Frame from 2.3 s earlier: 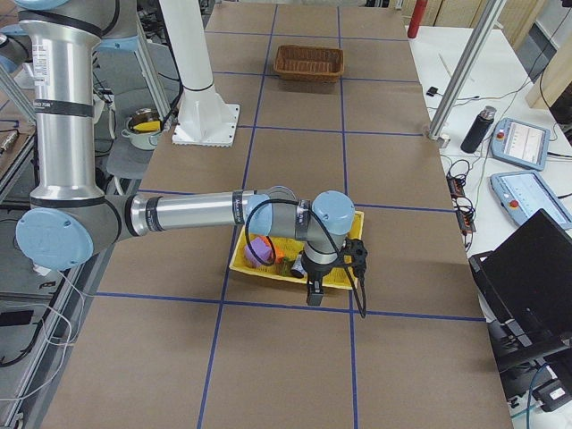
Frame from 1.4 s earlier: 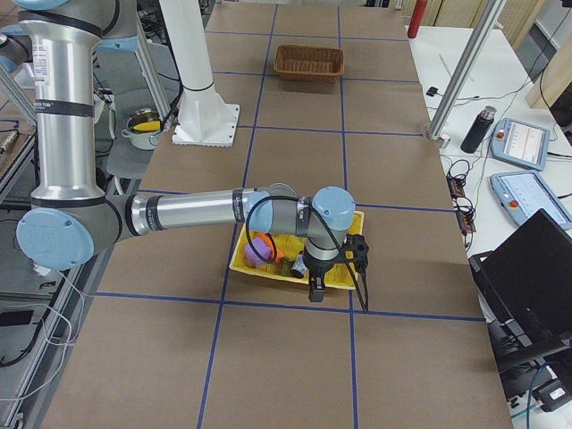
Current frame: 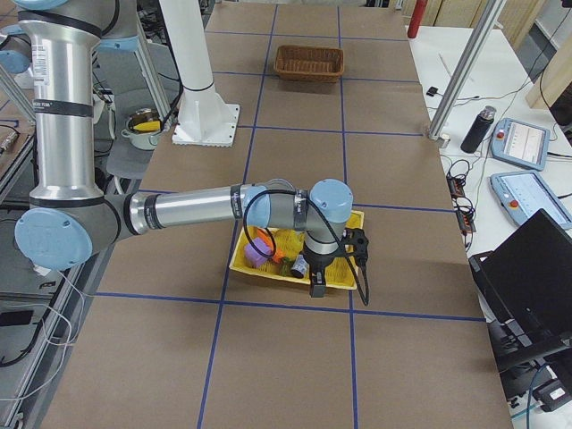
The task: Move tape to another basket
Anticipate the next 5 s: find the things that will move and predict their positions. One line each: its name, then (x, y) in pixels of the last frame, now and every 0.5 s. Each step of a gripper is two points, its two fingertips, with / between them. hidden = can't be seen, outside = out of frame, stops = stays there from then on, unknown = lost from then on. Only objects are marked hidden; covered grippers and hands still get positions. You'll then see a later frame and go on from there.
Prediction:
yellow tape roll: hidden (309, 235) (309, 235) (309, 235) (309, 235) (309, 235) (309, 235) (309, 235) (312, 231) (326, 216) (339, 201)
robot's right gripper: (312, 262)/(314, 293) (322, 255)/(326, 285) (334, 237)/(343, 265) (327, 224)/(341, 248) (316, 219)/(331, 241) (312, 221)/(328, 242) (312, 232)/(328, 252) (308, 235)/(324, 255) (310, 238)/(318, 249) (317, 231)/(321, 235) (331, 209)/(334, 213)

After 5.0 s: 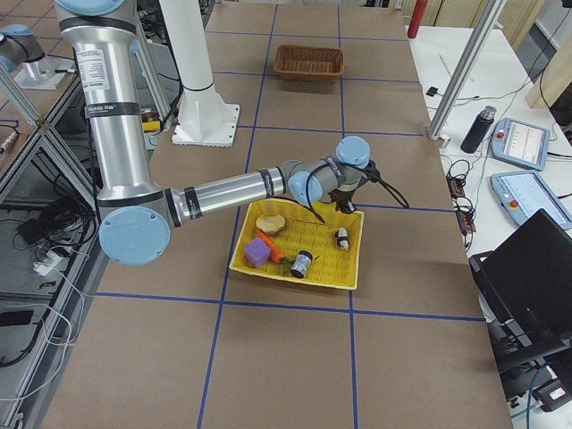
yellow tape roll: (340, 200) (345, 162) (346, 129) (332, 108) (319, 89) (307, 77) (296, 65) (286, 56) (279, 52) stops
robot's left gripper: outside outside outside/(334, 4) outside/(339, 2) (340, 2)/(341, 0) (337, 5)/outside (329, 12)/outside (318, 28)/(323, 11) (302, 44)/(306, 26) (292, 48)/(296, 29) (287, 50)/(291, 33)
robot's right gripper: (332, 207)/(335, 212) (348, 160)/(350, 165) (342, 132)/(343, 137) (331, 117)/(332, 122) (319, 101)/(319, 107) (305, 87)/(305, 92) (296, 75)/(297, 81) (285, 65)/(286, 71) stops

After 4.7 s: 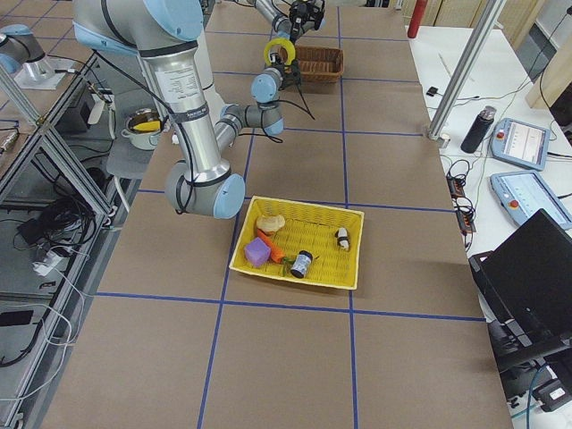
yellow tape roll: (279, 53) (279, 53) (279, 53) (279, 53) (279, 53) (279, 53) (279, 53) (279, 53) (280, 55) (297, 45) (323, 29)
robot's left gripper: (289, 49)/(293, 31) (285, 51)/(290, 34) (281, 55)/(286, 38) (278, 55)/(282, 41) (278, 54)/(281, 43) (278, 54)/(281, 44) (278, 54)/(281, 45) (278, 52)/(280, 47) (278, 52)/(279, 48) (291, 48)/(292, 44) (325, 31)/(325, 27)
robot's right gripper: (282, 64)/(283, 70) (282, 65)/(283, 70) (282, 64)/(283, 70) (282, 65)/(283, 70) (282, 65)/(283, 70) (282, 63)/(283, 70) (281, 58)/(284, 72) (280, 56)/(284, 79) (279, 62)/(283, 84) (309, 83)/(314, 106) (352, 108)/(362, 131)

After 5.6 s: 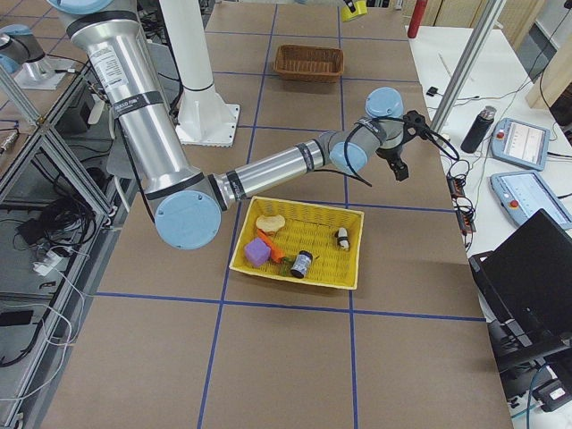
yellow tape roll: (354, 10) (341, 21) (329, 33) (319, 43) (309, 54) (308, 61) stops
robot's left gripper: (350, 15)/(350, 14) (344, 24)/(344, 25) (322, 40)/(322, 42) (310, 54)/(310, 56) (307, 64)/(308, 67) (308, 62)/(308, 69) (319, 34)/(319, 45) outside/(334, 3) outside outside/(320, 2) outside/(320, 5)
robot's right gripper: (384, 152)/(398, 173) (373, 194)/(387, 217) (351, 227)/(364, 251) (338, 246)/(350, 272) (335, 250)/(347, 276) (335, 251)/(347, 278) (339, 252)/(349, 280) (340, 260)/(348, 289) (324, 286)/(330, 317) (321, 286)/(326, 318) (321, 281)/(324, 313)

